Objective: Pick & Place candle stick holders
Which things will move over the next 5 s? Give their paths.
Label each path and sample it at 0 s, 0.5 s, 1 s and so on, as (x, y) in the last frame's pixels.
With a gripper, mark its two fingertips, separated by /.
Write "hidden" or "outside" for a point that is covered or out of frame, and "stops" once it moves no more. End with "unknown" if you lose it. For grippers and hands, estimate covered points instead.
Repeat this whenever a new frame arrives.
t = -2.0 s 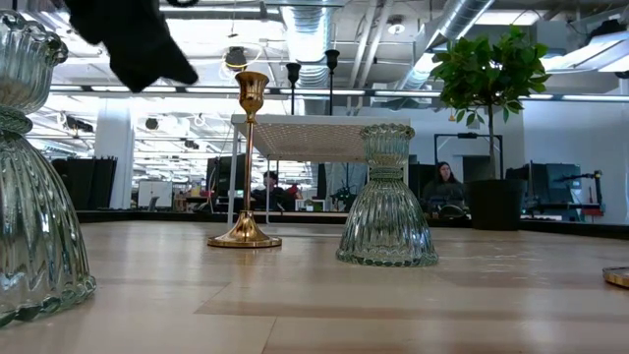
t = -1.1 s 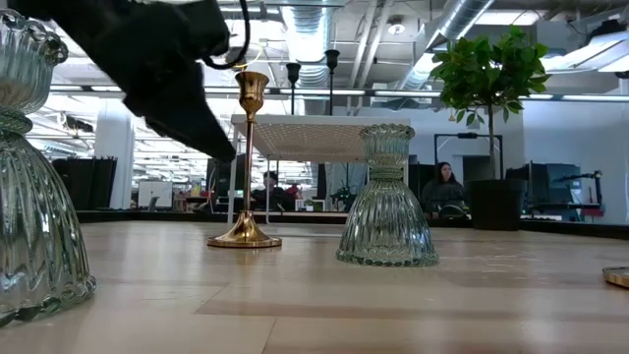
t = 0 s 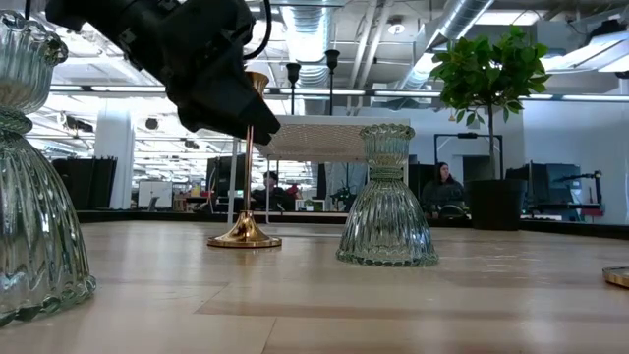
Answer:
short brass candlestick holder: (248, 161) (233, 127) (218, 92) (217, 53) (263, 15) (277, 49) (284, 71) (291, 88) (296, 92) stops
left gripper: (277, 128)/(266, 141) (261, 98)/(252, 108) (244, 67)/(237, 76) (231, 43)/(225, 50) outside (287, 34)/(281, 38) (295, 58)/(289, 64) (302, 77)/(297, 82) (307, 86)/(300, 88) (307, 86)/(299, 89) (307, 88)/(296, 92)

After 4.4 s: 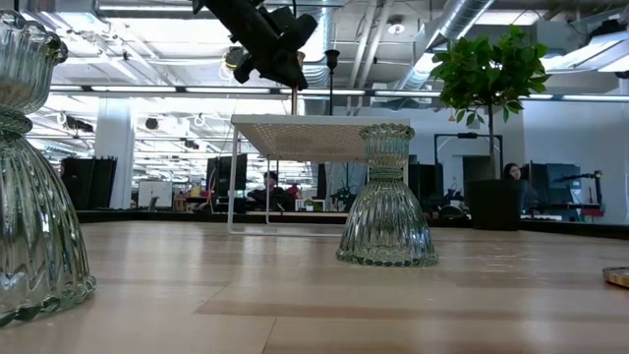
left gripper: (307, 86)/(300, 88) (307, 88)/(297, 91) (307, 90)/(293, 94) (296, 72)/(282, 80) (270, 38)/(258, 45) (249, 16)/(237, 17) outside outside outside outside outside

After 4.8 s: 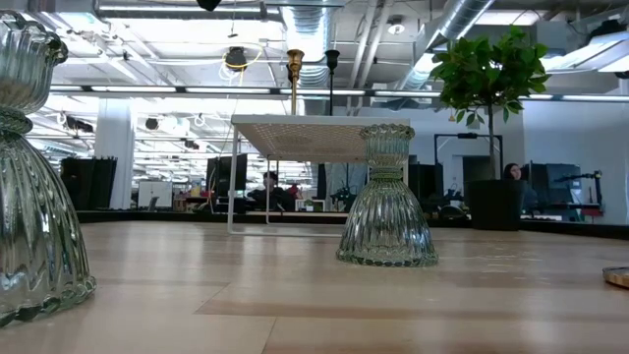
tall brass candlestick holder: (619, 276) (619, 276) (619, 276) (619, 276) (607, 230) (527, 39) (390, 20) (362, 37) (345, 59) (337, 74) (338, 78)
right gripper: outside outside outside outside outside outside outside outside (334, 47)/(340, 52) (326, 64)/(331, 69) (326, 69)/(332, 73)

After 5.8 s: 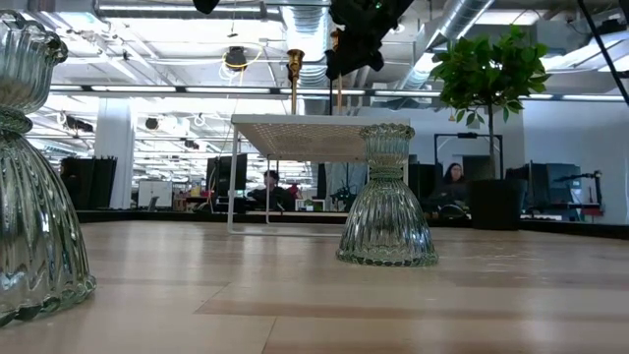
right gripper: (327, 74)/(333, 79) (326, 72)/(336, 80) (357, 49)/(366, 62) (414, 12)/(425, 10) outside outside outside outside (373, 94)/(375, 89) (390, 134)/(389, 138) (376, 150)/(380, 153)

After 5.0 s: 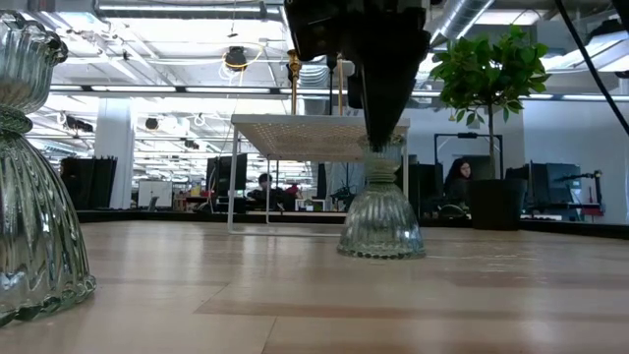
ribbed glass candlestick holder: (381, 199) (373, 175) (366, 151) (369, 74) (357, 42) (344, 69) (347, 82) (350, 88) (360, 96) stops
right gripper: (376, 150)/(380, 153) (372, 124)/(377, 127) (368, 97)/(374, 100) (380, 31)/(387, 33) (369, 4)/(374, 6) (351, 39)/(356, 40) (352, 56)/(357, 55) (354, 62)/(359, 61) (361, 76)/(365, 74) (359, 76)/(364, 73) (353, 62)/(360, 57)

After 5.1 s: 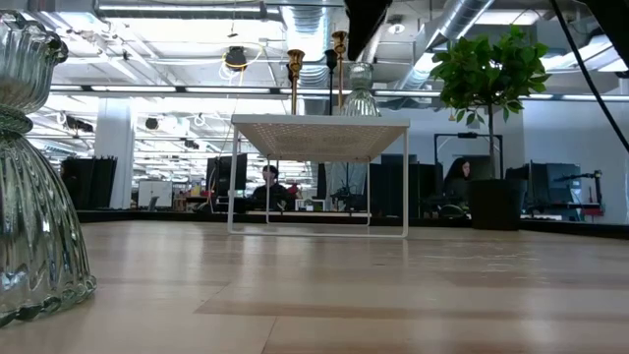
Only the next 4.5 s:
right gripper: (352, 60)/(360, 55) (360, 19)/(368, 15) outside outside outside outside outside outside outside outside

